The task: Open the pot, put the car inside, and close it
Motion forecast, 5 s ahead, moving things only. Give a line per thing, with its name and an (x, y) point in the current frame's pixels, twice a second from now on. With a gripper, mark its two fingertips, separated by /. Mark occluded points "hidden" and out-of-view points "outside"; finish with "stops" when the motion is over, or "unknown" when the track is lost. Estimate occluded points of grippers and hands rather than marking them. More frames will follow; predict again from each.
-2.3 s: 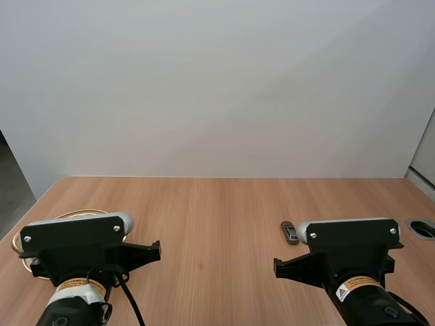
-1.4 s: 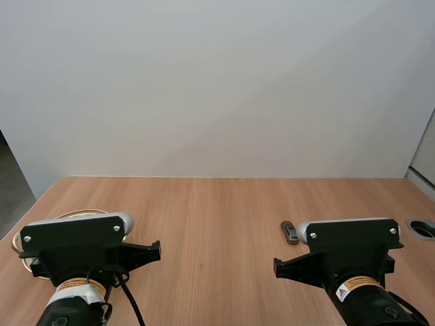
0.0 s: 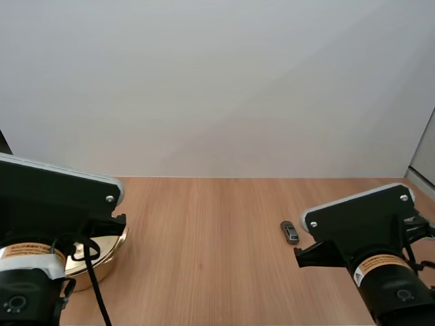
gold pot lid with black knob: (71, 242) (71, 242) (71, 242) (71, 242) (71, 242) (71, 242) (71, 242) (71, 242) (71, 241) (82, 182) (114, 86)
robot's left gripper: (62, 177)/(62, 177) (33, 195)/(33, 195) (40, 173)/(40, 173) (53, 185)/(53, 186) (42, 187)/(78, 205) (43, 212)/(76, 227) (58, 224)/(79, 232) (62, 227)/(82, 234) (67, 231)/(79, 235) (74, 183)/(88, 187) (99, 87)/(117, 91)
robot's right gripper: (338, 216)/(338, 216) (368, 204)/(368, 204) (341, 213)/(341, 213) (341, 214)/(341, 214) (341, 214)/(341, 214) (341, 214)/(341, 214) (341, 214)/(341, 214) (341, 214)/(341, 214) (341, 214)/(341, 214) (341, 210)/(341, 210) (321, 178)/(321, 178)

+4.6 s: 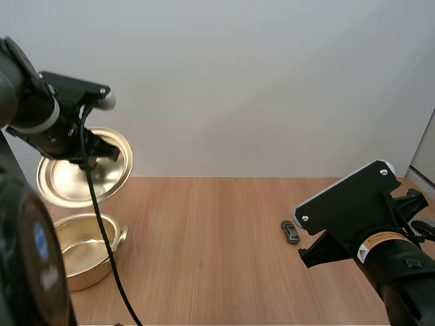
gold pot lid with black knob: (84, 167) (122, 65) (103, 30) (96, 16) (94, 19) (94, 20) (96, 21) (101, 19) (95, 21) (85, 17) (54, 5)
small dark gray toy car: (290, 232) (290, 232) (290, 232) (290, 232) (290, 232) (290, 232) (290, 232) (290, 232) (290, 225) (265, 191) (173, 179)
robot's left gripper: (77, 161)/(92, 165) (102, 63)/(123, 67) outside outside outside outside outside outside outside/(79, 1) outside outside
robot's right gripper: (339, 209)/(339, 209) (316, 166)/(319, 165) (284, 188)/(312, 181) (280, 212)/(305, 206) (286, 225)/(312, 219) (281, 226)/(305, 220) (279, 221)/(302, 215) (278, 228)/(300, 222) (283, 237)/(296, 234) (265, 182)/(277, 177) (170, 182)/(181, 174)

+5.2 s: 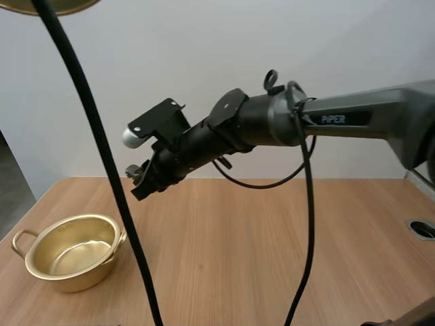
gold pot lid with black knob: (41, 0) (33, 0) (34, 0) (46, 0) (50, 0) (31, 11) (44, 117) (61, 188) (71, 225) (73, 239) (73, 241)
small dark gray toy car: (137, 174) (81, 202) (60, 237) (73, 240) (77, 269) (80, 268) (80, 268) (80, 268) hidden hidden hidden
robot's left gripper: outside outside outside outside outside outside (13, 109)/(39, 112) (54, 182)/(71, 183) (67, 218)/(82, 218) (68, 234)/(83, 236) (71, 232)/(85, 233)
robot's right gripper: (136, 184)/(147, 174) (84, 211)/(94, 199) (66, 237)/(74, 223) (77, 249)/(83, 234) (76, 249)/(85, 229) (103, 163)/(103, 163) (195, 86)/(195, 86) (272, 37)/(272, 37) (281, 37)/(281, 37) (281, 38)/(281, 38) (280, 40)/(280, 40)

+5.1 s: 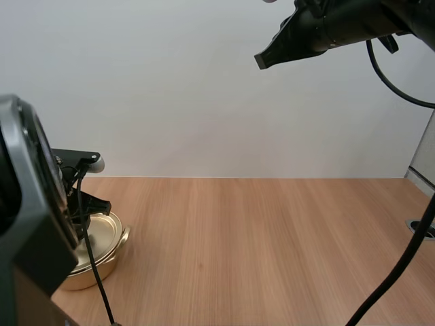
robot's left gripper: (68, 230)/(86, 232) (49, 149)/(83, 153) (87, 112)/(124, 125) (95, 11)/(154, 11) (93, 25)/(147, 15) (128, 139)/(129, 139) (116, 189)/(116, 189) (117, 205)/(118, 205) (117, 223)/(117, 223) (120, 229)/(120, 229) (122, 230)/(122, 230)
robot's right gripper: (280, 40)/(280, 40) (286, 47)/(286, 47) (286, 70)/(286, 70) (306, 67)/(306, 67) (328, 109)/(328, 109) (326, 147)/(326, 147) (321, 170)/(321, 170) (320, 192)/(320, 192) (310, 199)/(310, 199) (320, 206)/(320, 206) (317, 223)/(317, 223)

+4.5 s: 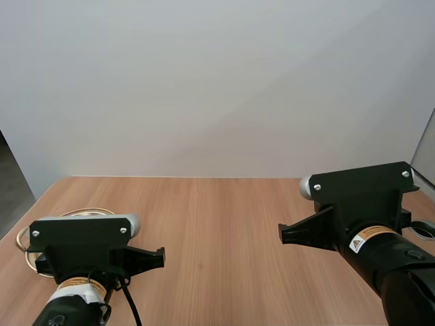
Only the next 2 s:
robot's right gripper: (320, 206)/(320, 206) (317, 223)/(317, 223) (312, 228)/(312, 228) (308, 238)/(308, 238) (308, 238)/(308, 238)

